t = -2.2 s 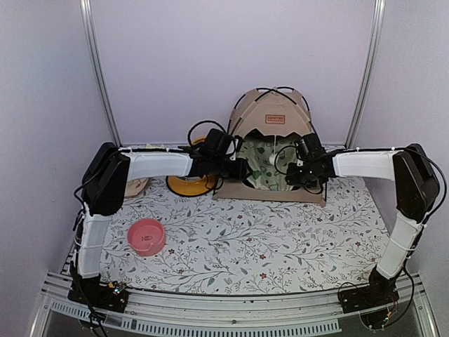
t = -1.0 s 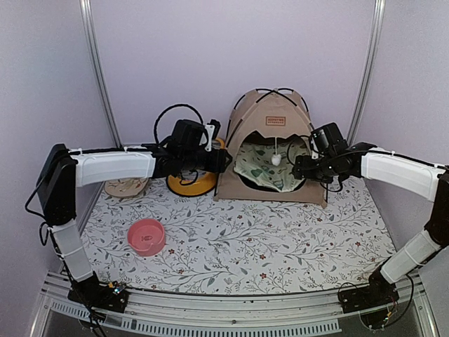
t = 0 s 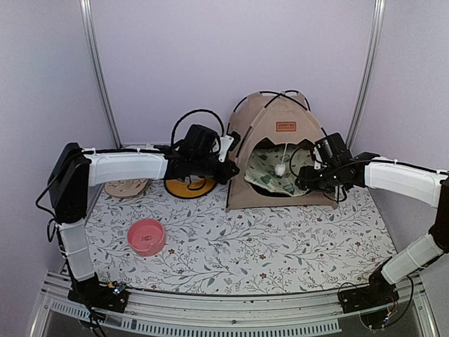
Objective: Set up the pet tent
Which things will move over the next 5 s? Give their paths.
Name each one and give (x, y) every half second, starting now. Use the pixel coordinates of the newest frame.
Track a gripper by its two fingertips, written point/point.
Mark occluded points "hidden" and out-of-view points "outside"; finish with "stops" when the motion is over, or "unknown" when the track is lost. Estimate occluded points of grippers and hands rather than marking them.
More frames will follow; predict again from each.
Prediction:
beige pet tent: (281, 152) (285, 160) (289, 168) (290, 170) (291, 170) (291, 169) (294, 169) (301, 157) (306, 150) stops
green patterned cushion: (280, 171) (285, 178) (291, 185) (292, 188) (293, 190) (294, 189) (299, 189) (308, 178) (314, 171) stops
robot's left gripper: (237, 172)/(238, 172) (244, 193)/(244, 193) (246, 194)/(247, 194) (244, 193)/(245, 193) (245, 195)/(246, 195) (244, 193)/(245, 194) (254, 191)/(255, 191) (269, 176)/(270, 177) (271, 167)/(273, 168) (254, 159)/(269, 168) (220, 157)/(240, 167)
robot's right gripper: (296, 182)/(311, 185) (263, 203)/(275, 205) (254, 210)/(269, 211) (281, 204)/(302, 205) (300, 208)/(322, 207) (287, 199)/(309, 197) (283, 202)/(305, 202) (294, 194)/(317, 195) (298, 192)/(322, 193) (296, 184)/(322, 187) (294, 175)/(319, 180)

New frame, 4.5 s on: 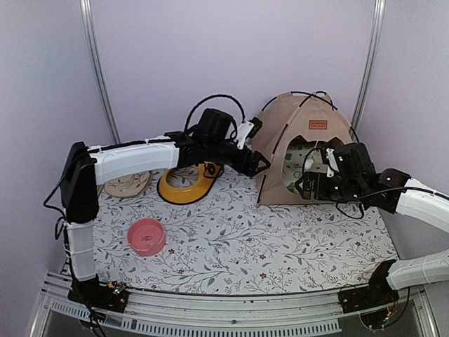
yellow double bowl holder: (192, 173) (192, 173) (192, 173) (192, 173) (192, 173) (193, 176) (197, 187) (199, 196) stops
robot's left gripper: (253, 157)/(268, 166) (217, 158)/(237, 169) (183, 163)/(205, 167) (174, 172)/(197, 173) (179, 173)/(200, 171) (195, 185)/(214, 183) (207, 200)/(228, 200) (209, 198)/(231, 198) (183, 172)/(206, 170) (146, 169)/(167, 160) (131, 161)/(149, 151)
robot's right gripper: (296, 184)/(322, 186) (294, 175)/(319, 179) (294, 166)/(318, 172) (294, 164)/(317, 166) (282, 169)/(303, 169) (283, 170)/(304, 169) (289, 167)/(311, 167) (291, 165)/(312, 167) (294, 162)/(317, 164) (301, 153)/(324, 157) (307, 149)/(329, 154)

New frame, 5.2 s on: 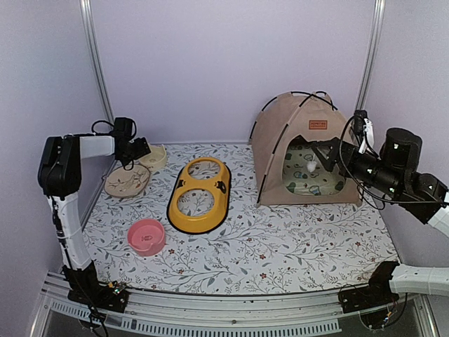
cream cat-ear bowl: (153, 157) (153, 157) (154, 157) (158, 158) (168, 149) (180, 138) (195, 155) (201, 161) (205, 165) stops
robot's left gripper: (131, 159)/(147, 150) (135, 159)/(145, 155) (139, 161)/(144, 160) (145, 160)/(146, 160) (152, 153)/(153, 153) (167, 136)/(168, 136) (182, 155)/(183, 155) (191, 161)/(192, 161) stops
robot's right gripper: (313, 145)/(333, 151) (317, 146)/(336, 153) (318, 148)/(337, 155) (317, 148)/(336, 156) (315, 150)/(334, 157) (313, 150)/(333, 158) (310, 151)/(330, 159) stops

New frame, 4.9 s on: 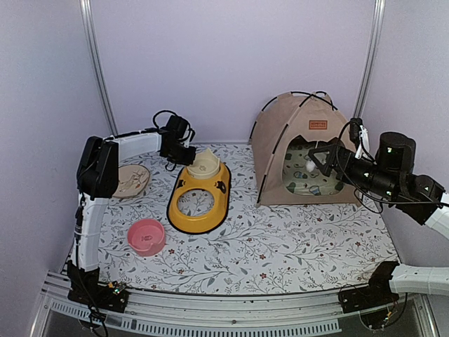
robot's left gripper: (190, 161)/(192, 162) (189, 160)/(194, 160) (188, 153)/(194, 154) (186, 156)/(191, 157) (185, 155)/(192, 155) (193, 150)/(199, 151) (194, 159)/(200, 160) (193, 153)/(199, 154) (177, 146)/(187, 146) (155, 179)/(168, 176) (132, 209)/(155, 203)
robot's right gripper: (310, 152)/(329, 161) (310, 153)/(329, 161) (311, 154)/(330, 162) (311, 154)/(330, 162) (311, 154)/(330, 163) (309, 156)/(328, 164) (309, 156)/(328, 164) (307, 157)/(327, 165) (307, 157)/(327, 164) (301, 160)/(321, 167) (296, 159)/(317, 165)

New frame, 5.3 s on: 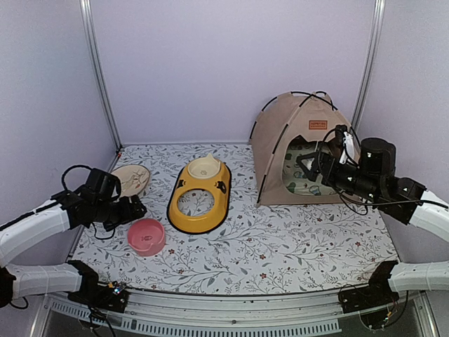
pink bowl: (147, 237) (147, 237) (147, 237) (150, 222) (159, 196) (186, 186) (194, 191) (196, 194) (195, 197) stops
robot's left gripper: (123, 221)/(146, 211) (121, 245)/(138, 233) (127, 240)/(135, 235) (130, 231)/(132, 231) (143, 198)/(145, 198) (173, 184)/(174, 184) (181, 189)/(183, 189) (182, 190)/(184, 191) (182, 194)/(183, 194) stops

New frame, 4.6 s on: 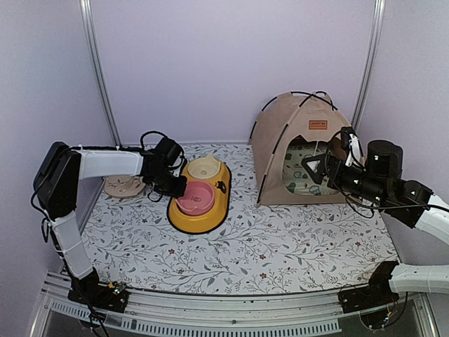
yellow double bowl holder: (199, 196) (199, 196) (199, 196) (199, 196) (199, 196) (199, 196) (205, 195) (210, 193) stops
cream cat-ear bowl: (204, 168) (204, 168) (204, 168) (204, 168) (204, 168) (204, 168) (208, 166) (211, 164) stops
pink bowl: (195, 198) (195, 199) (196, 201) (196, 201) (196, 201) (196, 201) (202, 199) (208, 198) stops
robot's left gripper: (182, 194)/(183, 195) (182, 196)/(183, 196) (181, 194)/(186, 194) (181, 192)/(186, 192) (181, 195)/(184, 195) (182, 195)/(184, 195) (186, 193)/(189, 194) (193, 191)/(196, 191) (198, 186)/(202, 187) (203, 181)/(206, 182) (200, 173)/(203, 173)

